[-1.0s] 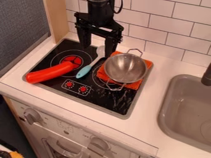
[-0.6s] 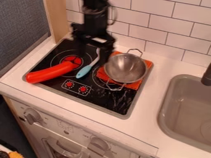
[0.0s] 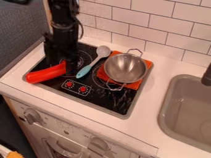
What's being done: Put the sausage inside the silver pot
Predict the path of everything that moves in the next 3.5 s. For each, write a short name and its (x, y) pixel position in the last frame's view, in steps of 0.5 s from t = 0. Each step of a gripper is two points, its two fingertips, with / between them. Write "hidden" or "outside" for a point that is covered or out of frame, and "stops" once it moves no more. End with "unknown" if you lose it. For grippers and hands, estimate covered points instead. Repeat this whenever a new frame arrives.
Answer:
red sausage: (50, 73) (50, 73) (48, 74) (52, 71) (64, 51) (112, 52) (124, 60) (129, 63)
black robot gripper: (50, 64)/(70, 73) (47, 67)/(64, 78) (44, 71)/(57, 79) (47, 67)/(61, 74) (59, 44)/(75, 50) (109, 48)/(122, 53) (118, 53)/(133, 60) (110, 50)/(132, 58)

